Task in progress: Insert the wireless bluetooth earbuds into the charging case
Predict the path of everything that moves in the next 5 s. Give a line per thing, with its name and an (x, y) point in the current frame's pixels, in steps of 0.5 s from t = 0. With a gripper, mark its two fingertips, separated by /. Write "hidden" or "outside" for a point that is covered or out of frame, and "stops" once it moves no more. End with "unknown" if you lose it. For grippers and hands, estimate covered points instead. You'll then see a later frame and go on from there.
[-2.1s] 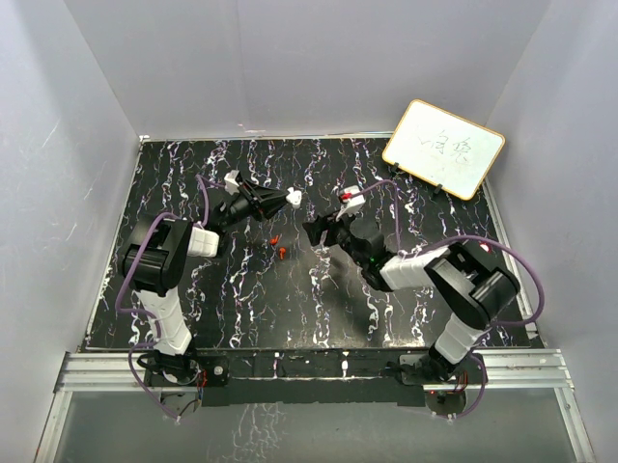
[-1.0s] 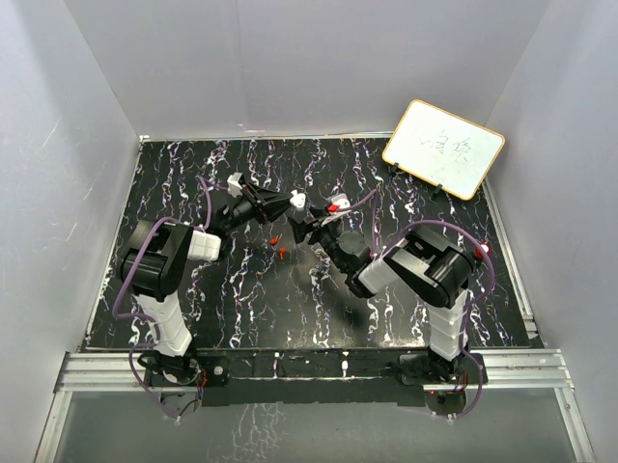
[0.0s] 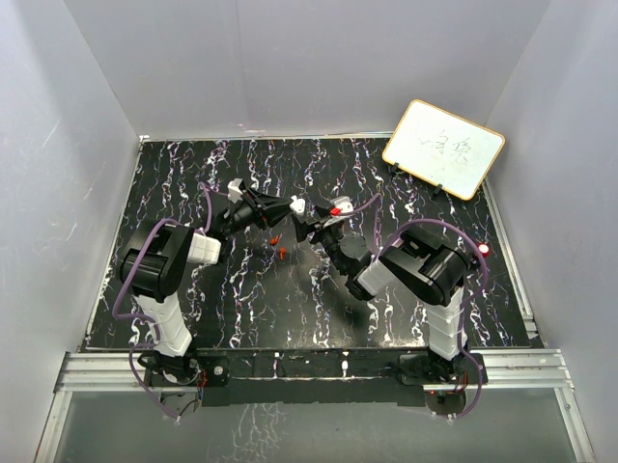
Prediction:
white charging case: (297, 205) (298, 202) (299, 199) (300, 203) (302, 213) (304, 221) (304, 224) (305, 226) (305, 228) (307, 225) (307, 214)
robot's left gripper: (294, 205)/(293, 200) (296, 195)/(295, 190) (296, 195)/(295, 190) (297, 200)/(296, 195) (298, 211)/(298, 206) (301, 222)/(301, 218) (301, 223)/(302, 218) (303, 223)/(303, 219) (303, 226)/(304, 221) (304, 226)/(305, 221) (305, 213)/(305, 208)
robot's right gripper: (294, 213)/(315, 205) (308, 214)/(330, 207) (303, 216)/(325, 211) (309, 219)/(331, 216) (314, 212)/(337, 210) (314, 214)/(338, 212) (315, 226)/(339, 224) (313, 225)/(336, 223) (312, 225)/(335, 222) (315, 223)/(339, 221) (325, 221)/(352, 216)

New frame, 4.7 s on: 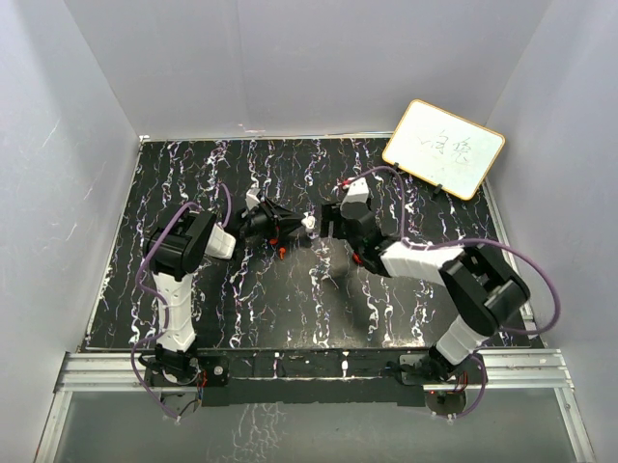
white charging case: (308, 224) (307, 205) (308, 202) (308, 203) (310, 205) (313, 207) (316, 209) (321, 209) (324, 205) stops
robot's left gripper: (305, 221)/(306, 217) (304, 203)/(304, 198) (306, 199)/(306, 194) (305, 203)/(305, 198) (305, 206)/(305, 201) (306, 211)/(307, 206) (309, 217)/(311, 213) (316, 211)/(319, 207) (316, 206)/(322, 202) (292, 205)/(313, 194) (275, 201)/(300, 194)
robot's right gripper: (321, 218)/(346, 215) (325, 226)/(351, 217) (306, 221)/(329, 211) (304, 213)/(328, 204) (311, 207)/(336, 200) (331, 207)/(357, 202) (349, 191)/(381, 190) (352, 194)/(385, 192) (351, 197)/(383, 196) (348, 204)/(378, 202) (350, 237)/(378, 238)

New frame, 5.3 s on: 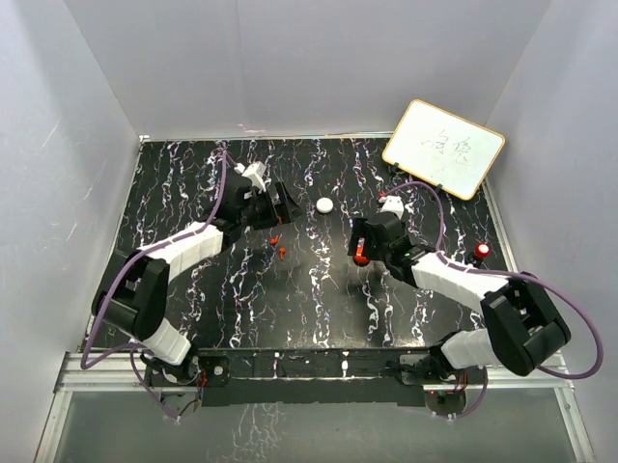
red charging case: (362, 255) (358, 255) (351, 255) (339, 255) stops
robot's left gripper: (279, 218)/(304, 212) (280, 219)/(305, 215) (281, 223)/(306, 220) (280, 230)/(306, 227) (281, 233)/(307, 231) (297, 250)/(323, 249) (311, 254)/(337, 253) (316, 253)/(343, 252) (317, 256)/(345, 256) (315, 254)/(343, 257) (327, 254)/(352, 258)
robot's right gripper: (350, 243)/(378, 246) (345, 250)/(371, 253) (336, 254)/(360, 255) (321, 248)/(344, 249) (320, 237)/(344, 238) (342, 240)/(366, 244) (360, 239)/(381, 245) (361, 244)/(382, 250) (362, 247)/(383, 254) stops

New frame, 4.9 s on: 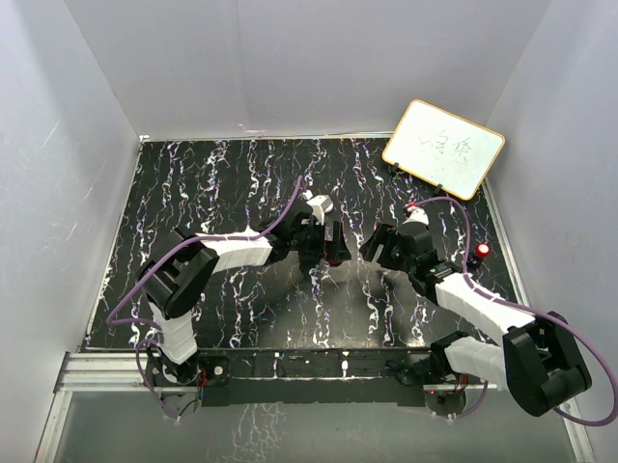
red charging case: (334, 257) (336, 256) (338, 255) (338, 255) (338, 255) (338, 255) (338, 255) (338, 255) (338, 255) (337, 254) (341, 243)
robot's left gripper: (326, 254)/(351, 257) (326, 261)/(350, 263) (316, 259)/(341, 257) (305, 247)/(332, 257) (307, 245)/(327, 268) (319, 245)/(333, 272) (328, 247)/(338, 273) (336, 247)/(343, 266) (337, 250)/(342, 264) (335, 251)/(340, 265) (340, 239)/(346, 253)
robot's right gripper: (361, 248)/(382, 255) (355, 257)/(375, 263) (346, 254)/(364, 260) (353, 249)/(373, 255) (366, 240)/(385, 247) (367, 238)/(387, 245) (370, 236)/(390, 243) (372, 236)/(391, 243) (365, 241)/(383, 247) (354, 245)/(368, 250) (346, 248)/(358, 252)

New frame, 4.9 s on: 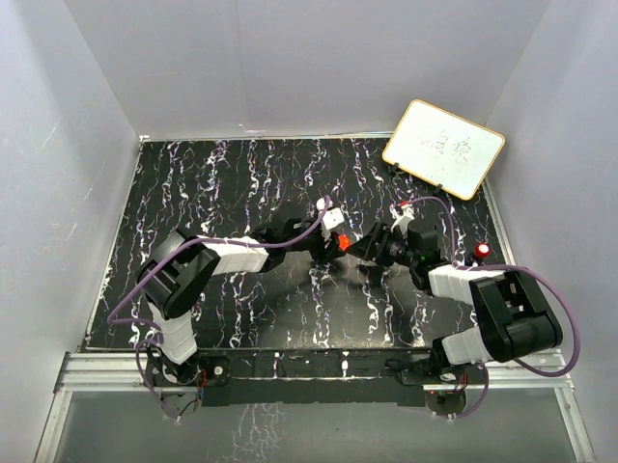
robot's left gripper: (340, 239)/(346, 253) (339, 242)/(345, 256) (340, 239)/(347, 253) (340, 241)/(346, 255) (341, 241)/(347, 255) (340, 241)/(347, 255) (330, 227)/(343, 250) (313, 220)/(332, 238) (311, 223)/(330, 240) stops
robot's right gripper: (347, 249)/(359, 253) (344, 244)/(353, 248) (343, 242)/(349, 246) (343, 243)/(347, 245) (343, 243)/(347, 246) (344, 243)/(346, 245) (343, 244)/(346, 246) (343, 239)/(345, 241) (341, 237)/(344, 239) (341, 236)/(343, 237) (340, 232)/(341, 234)

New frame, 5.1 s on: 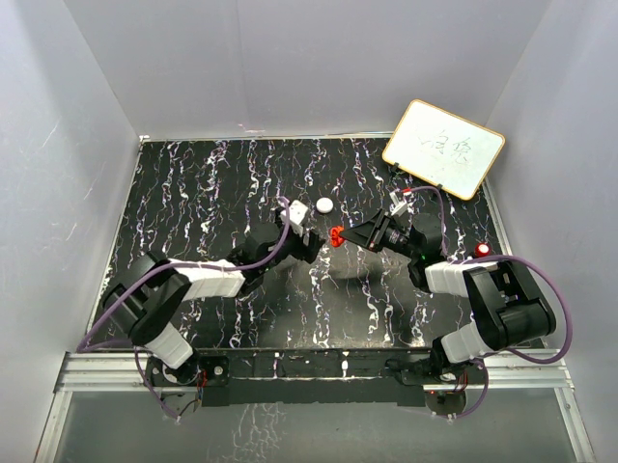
robot's left gripper: (305, 225)/(325, 239) (262, 215)/(293, 221) (259, 226)/(290, 229) (260, 229)/(290, 233) (266, 250)/(289, 252) (271, 257)/(286, 258) (272, 256)/(282, 257) (275, 253)/(282, 254) stops

